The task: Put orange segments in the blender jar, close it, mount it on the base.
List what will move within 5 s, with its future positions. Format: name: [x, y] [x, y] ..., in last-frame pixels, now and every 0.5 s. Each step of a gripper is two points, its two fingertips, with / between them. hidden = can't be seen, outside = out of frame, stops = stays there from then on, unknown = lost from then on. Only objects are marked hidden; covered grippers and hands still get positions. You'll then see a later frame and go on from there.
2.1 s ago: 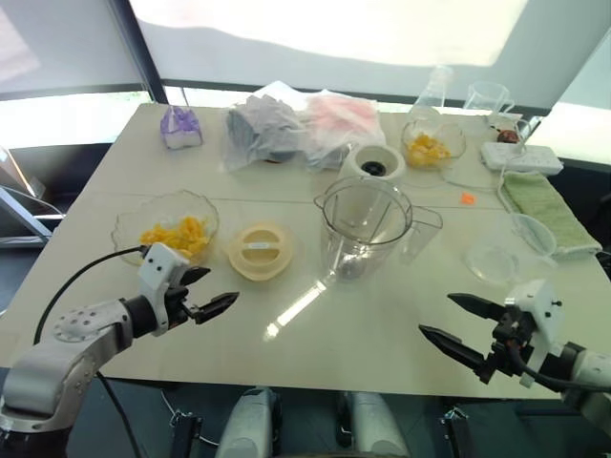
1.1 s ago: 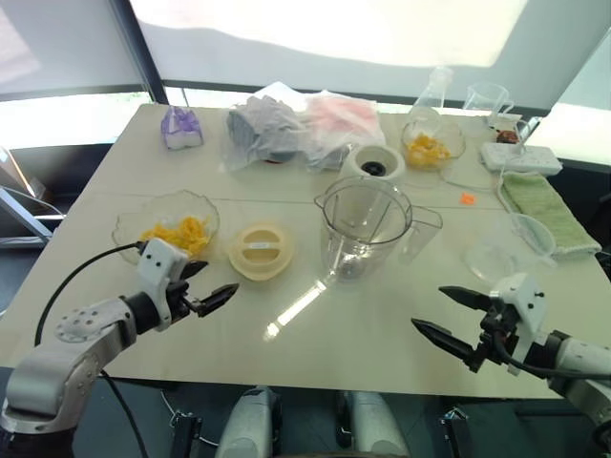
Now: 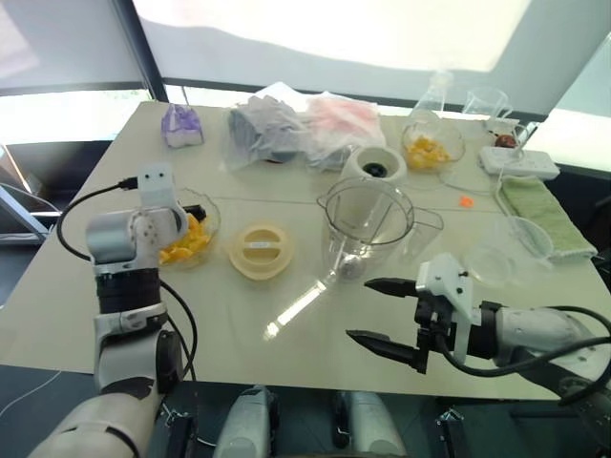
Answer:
orange segment: [180, 237] hidden hidden [176, 227] [227, 195] [309, 153] [362, 187] [355, 251] [355, 251] [352, 251] [347, 251]
left gripper: [202, 209]/[162, 207] [208, 219]/[171, 218] [215, 224]/[183, 223] [208, 221]/[184, 219] [254, 187]/[240, 182] [337, 147]/[332, 139] [389, 182]/[384, 172] [401, 188]/[393, 146] [379, 183]/[369, 140] [350, 250]/[344, 202] [354, 271]/[351, 222]
right gripper: [346, 332]/[364, 283] [355, 331]/[373, 284] [358, 328]/[377, 281] [360, 326]/[379, 280] [380, 310]/[403, 270] [407, 285]/[438, 255] [401, 272]/[439, 247] [404, 270]/[443, 246] [442, 270]/[487, 255] [504, 272]/[559, 269] [533, 272]/[587, 276]

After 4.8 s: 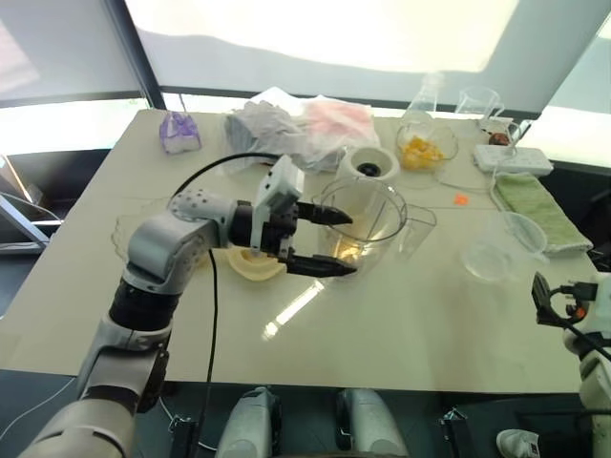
clear plastic measuring cup: [510, 249] [510, 249] [504, 244] [498, 239] [508, 240] [514, 227] [515, 155] [473, 131] [435, 149] [418, 161] [411, 166]
left gripper: [357, 270]/[353, 221] [348, 272]/[347, 223] [344, 274]/[341, 226] [339, 276]/[336, 229] [336, 279]/[333, 231] [324, 266]/[319, 221] [302, 234]/[295, 196] [292, 216]/[282, 181] [296, 211]/[284, 174] [299, 213]/[288, 176] [301, 215]/[290, 177]
right gripper: [537, 272]/[592, 277] [529, 272]/[580, 274] [522, 262]/[571, 263] [516, 253]/[561, 253] [534, 245]/[557, 245] [545, 231]/[562, 231] [550, 157]/[564, 153] [517, 126]/[528, 116] [476, 128]/[484, 116] [449, 128]/[457, 117] [435, 122]/[443, 111]

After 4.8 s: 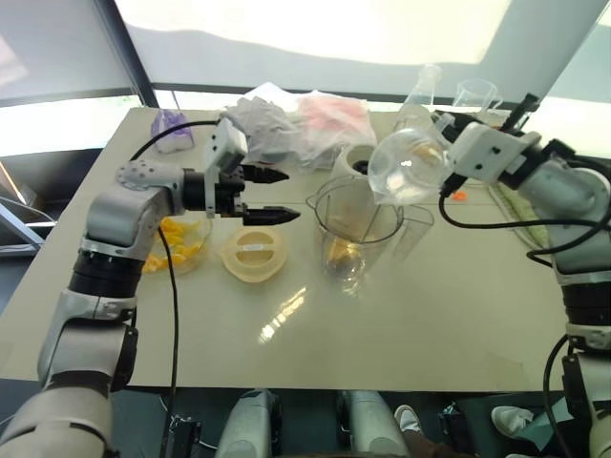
clear plastic measuring cup: [411, 166] [411, 165] [411, 165] [413, 164] [435, 153] [490, 157] [519, 210] [505, 245] [494, 246] [488, 240] [487, 238]
left gripper: [301, 215]/[289, 177] [301, 215]/[290, 177] [302, 215]/[291, 177] [303, 215]/[291, 177] [304, 215]/[293, 178] [315, 215]/[305, 178] [327, 220]/[318, 183] [325, 231]/[315, 194] [323, 232]/[311, 196] [323, 230]/[311, 195] [317, 226]/[304, 193]
right gripper: [436, 125]/[444, 114] [433, 117]/[440, 107] [430, 110]/[437, 101] [429, 109]/[437, 99] [464, 119]/[473, 110] [532, 165]/[545, 158] [551, 227]/[567, 224] [532, 255]/[549, 255] [511, 262]/[541, 262] [497, 265]/[544, 269] [502, 263]/[551, 273]

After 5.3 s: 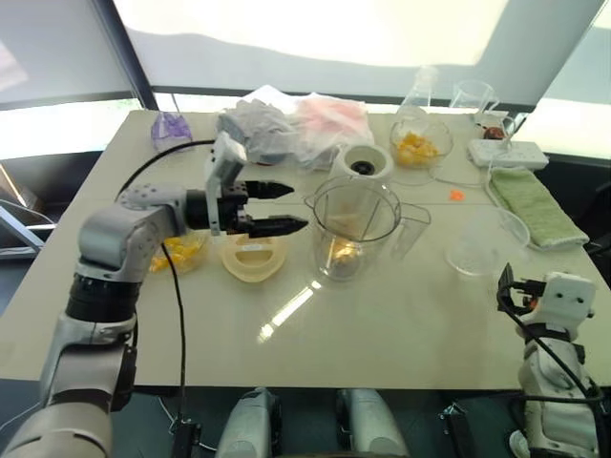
orange segment: [344, 250] [349, 252] [352, 253] [357, 254] stops
clear plastic measuring cup: [489, 241] [497, 246] [500, 250] [506, 255] stops
beige blender lid: [253, 254] [259, 252] [261, 252] [265, 250] [265, 245] [273, 200] [326, 117] [373, 164] [382, 194] [391, 203] [380, 216]
clear blender jar: [359, 228] [366, 229] [370, 230] [377, 231] stops
left gripper: [308, 222]/[295, 190] [262, 221]/[251, 189] [259, 254]/[261, 221] [272, 257]/[271, 231] [272, 245]/[271, 233] [279, 200]/[278, 187] [334, 118]/[332, 99] [378, 167]/[381, 151] [388, 198]/[392, 183] [399, 205]/[403, 190] [387, 219]/[392, 204]
right gripper: [508, 264]/[559, 275] [491, 284]/[547, 277] [452, 283]/[495, 255] [420, 303]/[457, 273] [408, 310]/[444, 281] [403, 312]/[440, 286] [416, 299]/[454, 279] [410, 286]/[450, 271] [410, 283]/[452, 271] [413, 281]/[456, 272] [422, 259]/[470, 252]

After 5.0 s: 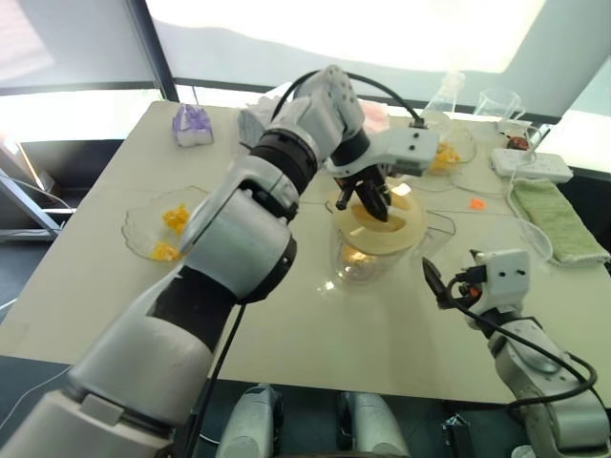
orange segment: [357, 253] [358, 254] [360, 255] [360, 255] [360, 255] [360, 255] [360, 255] [360, 255] [359, 255] [370, 249] [383, 241]
beige blender lid: [379, 217] [381, 216] [383, 216] [382, 216] [383, 216] [383, 216] [378, 215] [373, 214] [367, 212] [383, 204] [405, 195]
clear blender jar: [379, 232] [380, 232] [381, 233] [381, 233] [381, 233] [381, 233] [378, 232] [375, 231] [371, 230] [385, 223] [404, 216]
left gripper: [386, 220]/[390, 205] [388, 219]/[392, 204] [390, 219]/[393, 204] [389, 219]/[391, 204] [391, 217]/[392, 202] [392, 216]/[393, 202] [396, 214]/[395, 195] [400, 212]/[396, 186] [410, 207]/[403, 172] [390, 197]/[375, 163] [350, 193]/[328, 165]
right gripper: [423, 258]/[472, 250] [413, 246]/[453, 242] [420, 239]/[446, 235] [427, 235]/[439, 234] [427, 236]/[438, 234] [427, 236]/[438, 234] [423, 234]/[435, 231] [418, 231]/[431, 227] [413, 228]/[425, 222] [427, 224]/[440, 219] [446, 222]/[460, 217]

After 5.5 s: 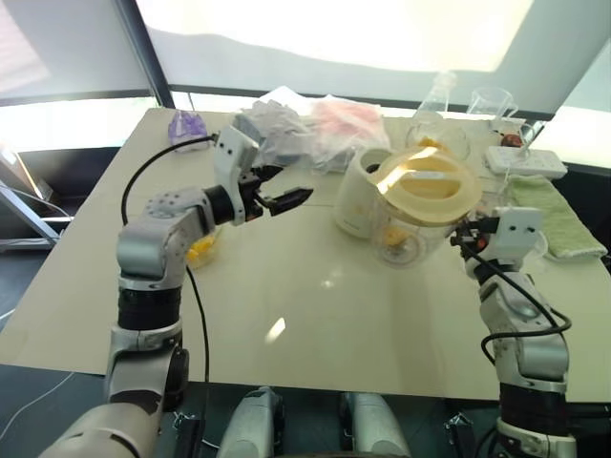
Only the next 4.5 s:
orange segment: [396, 235] [420, 163] [399, 143] [376, 133] [375, 137] [377, 151] [374, 152] [372, 154] stops
beige blender lid: [426, 186] [484, 84] [445, 52] [414, 41] [413, 47] [413, 69] [411, 72] [409, 74] [407, 77] [403, 77]
clear blender jar: [422, 210] [468, 129] [430, 104] [401, 98] [400, 102] [402, 115] [399, 117] [396, 118] [394, 120] [391, 120]
left gripper: [313, 190]/[284, 168] [323, 204]/[295, 178] [320, 203]/[290, 177] [317, 201]/[285, 175] [313, 202]/[282, 177] stops
right gripper: [465, 219]/[479, 215] [523, 138]/[538, 132] [474, 106]/[487, 99] [442, 97]/[456, 91] [442, 101]/[456, 94] [441, 118]/[455, 111] [439, 121]/[453, 113] [436, 123]/[450, 116] [433, 127]/[448, 119] [427, 125]/[459, 107]

